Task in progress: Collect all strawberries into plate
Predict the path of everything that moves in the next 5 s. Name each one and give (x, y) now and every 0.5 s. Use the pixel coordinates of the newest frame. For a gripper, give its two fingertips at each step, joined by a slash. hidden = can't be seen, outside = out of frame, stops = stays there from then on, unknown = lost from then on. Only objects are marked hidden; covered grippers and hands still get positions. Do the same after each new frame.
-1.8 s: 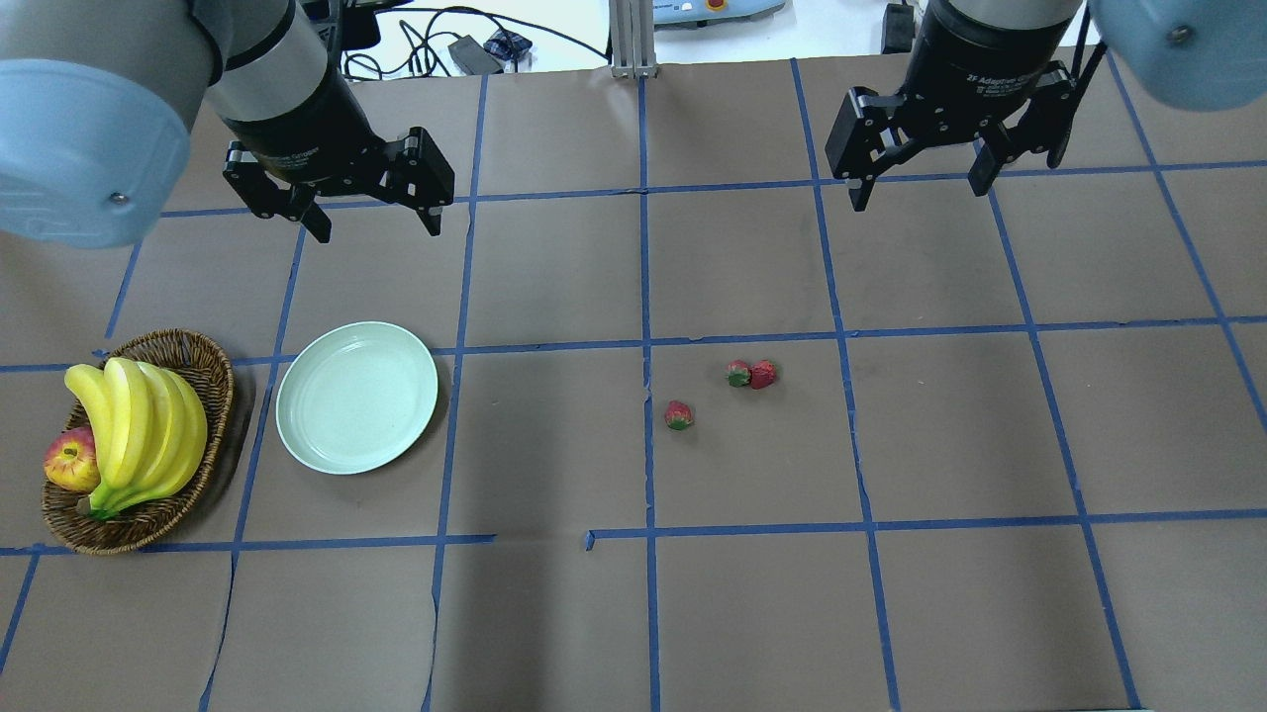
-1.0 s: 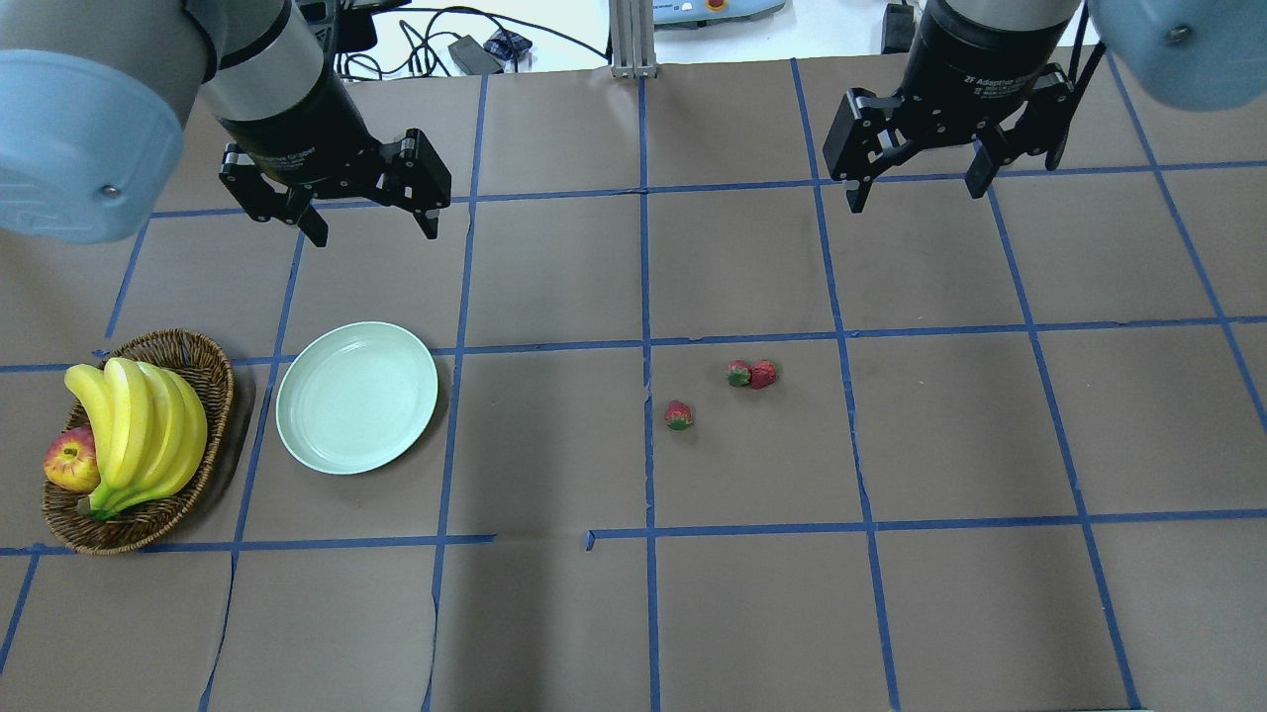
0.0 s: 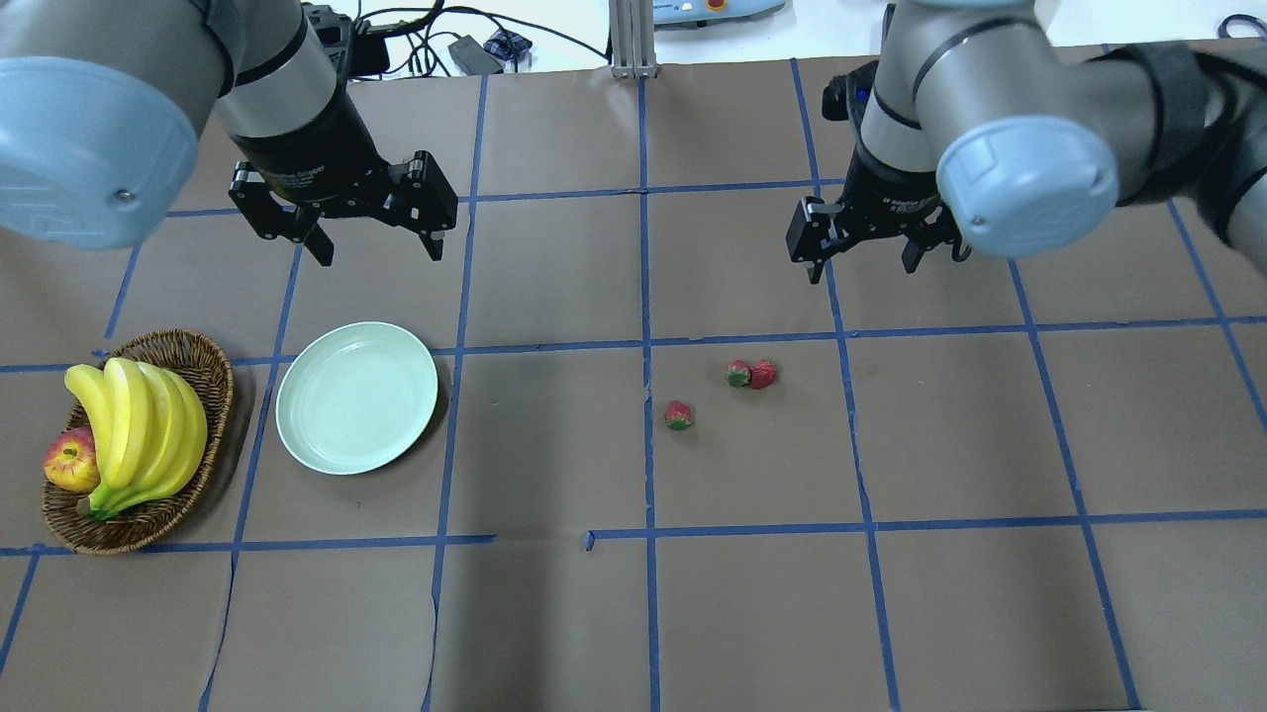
red strawberry: (762, 374) (762, 374) (762, 374) (762, 374) (762, 374) (762, 374) (762, 374) (766, 369) (749, 353) (668, 334) (591, 405)
robot's right gripper: (818, 273)/(906, 263) (780, 327)/(855, 327) (761, 336)/(828, 353) (782, 320)/(844, 362) (761, 327)/(813, 378) (743, 339)/(790, 390) (749, 355)/(783, 392) (757, 360)/(776, 379) (757, 344)/(775, 361) (654, 322)/(677, 336) (574, 404)/(598, 414)

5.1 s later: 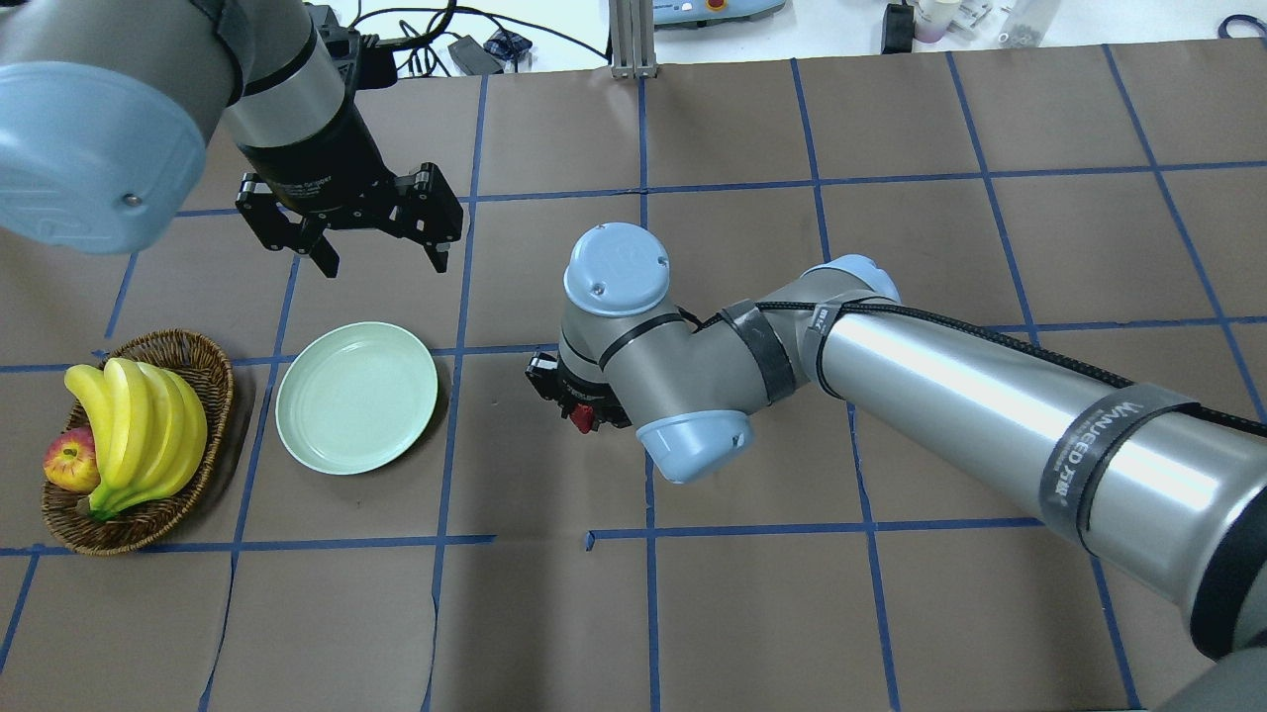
red strawberry: (584, 417) hidden hidden hidden (594, 358) (594, 358) hidden hidden hidden (594, 358) (594, 358)
red strawberry: hidden hidden hidden hidden (732, 375) (692, 360) (605, 400) (585, 424) stops
robot's right gripper: (573, 409)/(597, 419) (582, 387)/(650, 408) (664, 355)/(734, 377) (700, 377)/(766, 397) (728, 380)/(765, 392) (695, 360)/(718, 369) (590, 399)/(615, 408) (572, 424)/(614, 436) (621, 404)/(691, 418) (640, 400)/(708, 410) (660, 412)/(700, 418)

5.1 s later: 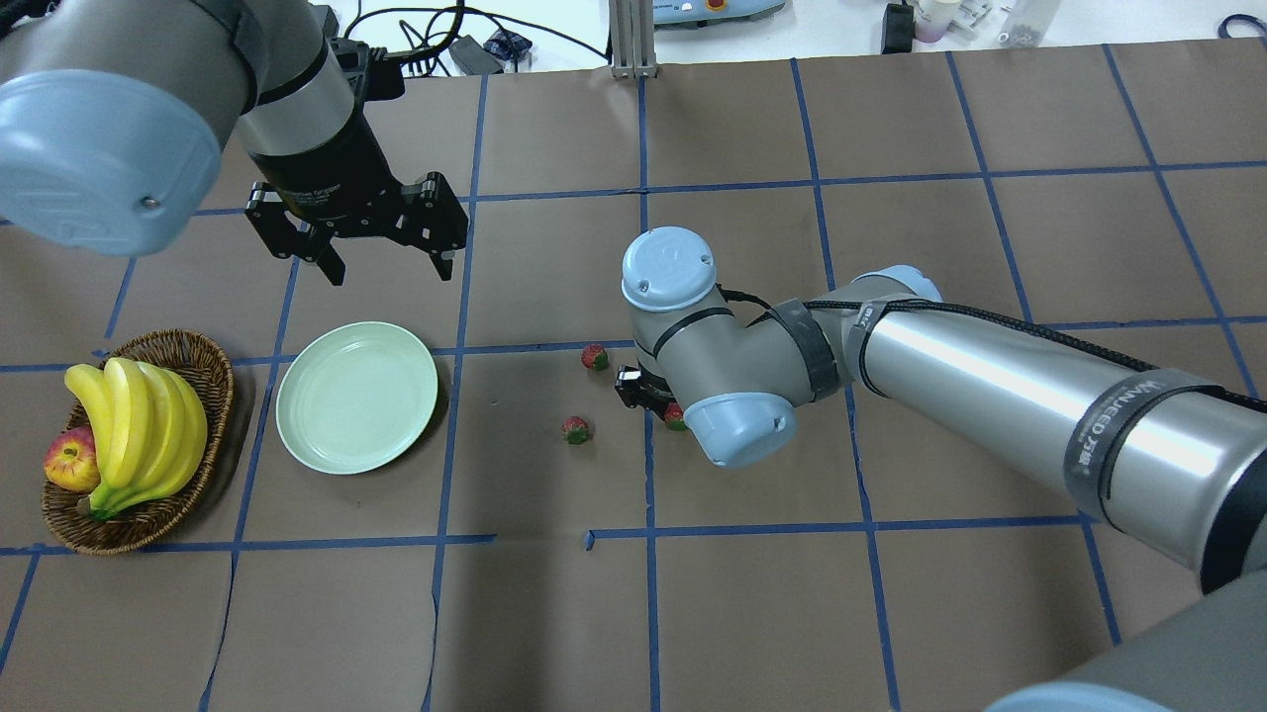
red strawberry: (679, 415) (668, 399) (586, 425) (538, 406) (531, 416) stops
robot's left gripper: (344, 277)/(443, 271) (352, 285)/(450, 281) (348, 281)/(447, 277) (344, 284)/(444, 279) (344, 284)/(444, 279) (343, 283)/(443, 279) (341, 280)/(441, 275) (328, 270)/(430, 263) (330, 272)/(431, 266) (339, 281)/(439, 276) (369, 300)/(463, 295)
robot's right gripper: (666, 413)/(697, 418) (658, 395)/(682, 399) (560, 428)/(586, 433) (526, 404)/(551, 410) (510, 391)/(567, 406) (587, 373)/(663, 387) (704, 361)/(787, 373) (796, 335)/(888, 330) (830, 284)/(935, 280) (826, 208)/(932, 207) (850, 208)/(957, 202)

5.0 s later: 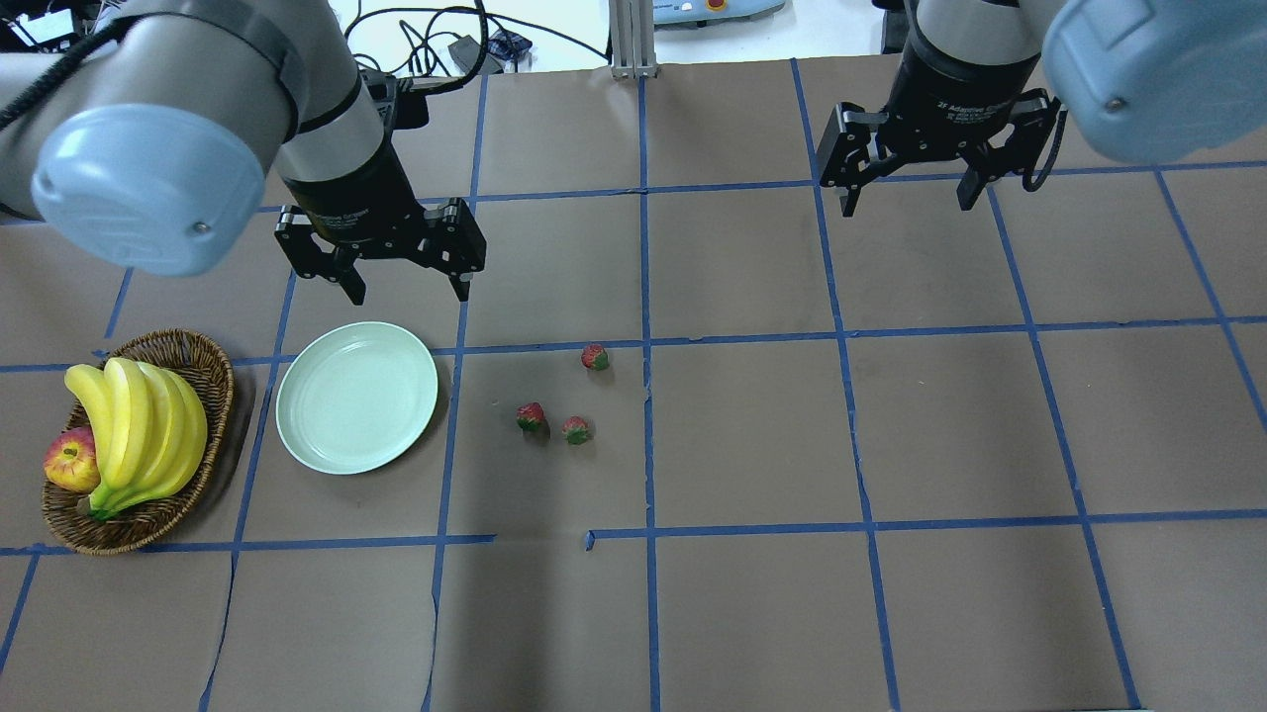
red strawberry: (531, 417) (531, 417) (531, 417) (526, 415) (509, 404) (487, 393) (392, 392) (400, 419) hidden hidden (404, 411)
robot's left gripper: (362, 296)/(458, 291) (442, 368)/(522, 362) (476, 387)/(548, 378) (488, 403)/(551, 396) (509, 413)/(533, 410) (478, 389)/(502, 388) (367, 389)/(392, 389) (367, 388)/(420, 391) (481, 387)/(554, 385) (530, 418)/(599, 412) (555, 420)/(584, 418)

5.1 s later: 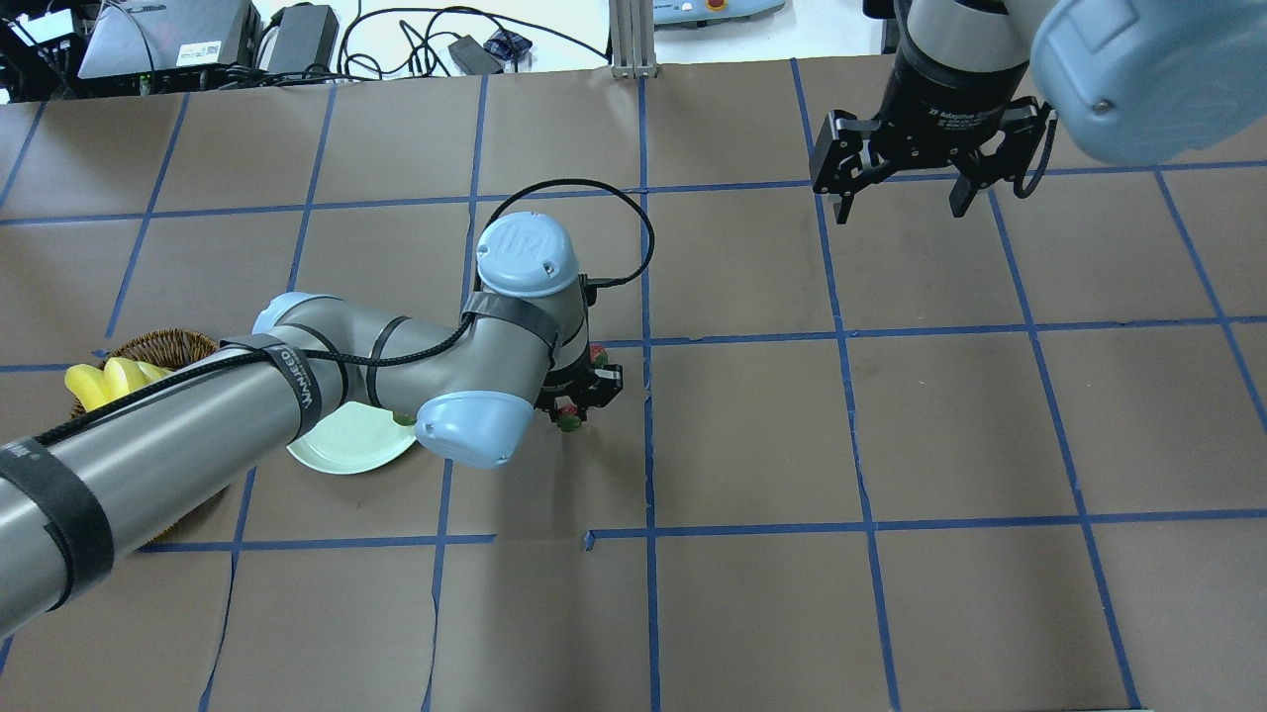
red strawberry: (594, 358) (594, 358) (594, 358) (594, 358) (594, 358) (593, 357) (583, 345) (505, 354) (423, 364) (381, 370) (382, 370)
red strawberry: (568, 415) (500, 395) (369, 405) (352, 423) (335, 441) stops
robot's left gripper: (553, 414)/(577, 412) (425, 372)/(450, 373) (357, 403)/(386, 406) (420, 366)/(492, 364) (527, 350)/(595, 332) (561, 355)/(613, 340) (557, 337)/(580, 332) (411, 330)/(435, 329) (342, 381)/(372, 382) (384, 326)/(461, 325) (414, 247)/(506, 243)

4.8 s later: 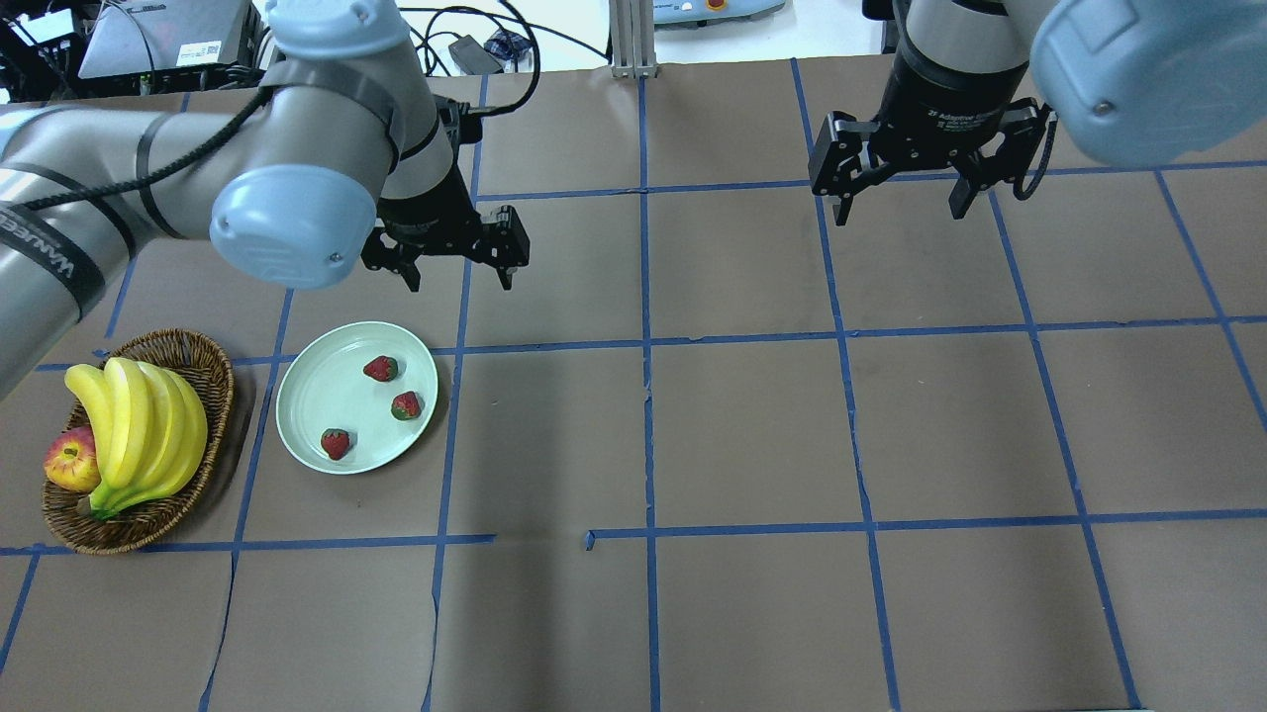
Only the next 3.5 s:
robot's left gripper: (419, 273)/(506, 270) (390, 224)/(489, 217) (330, 217)/(431, 207) (318, 222)/(419, 212) (319, 224)/(420, 213) (322, 227)/(423, 216) stops

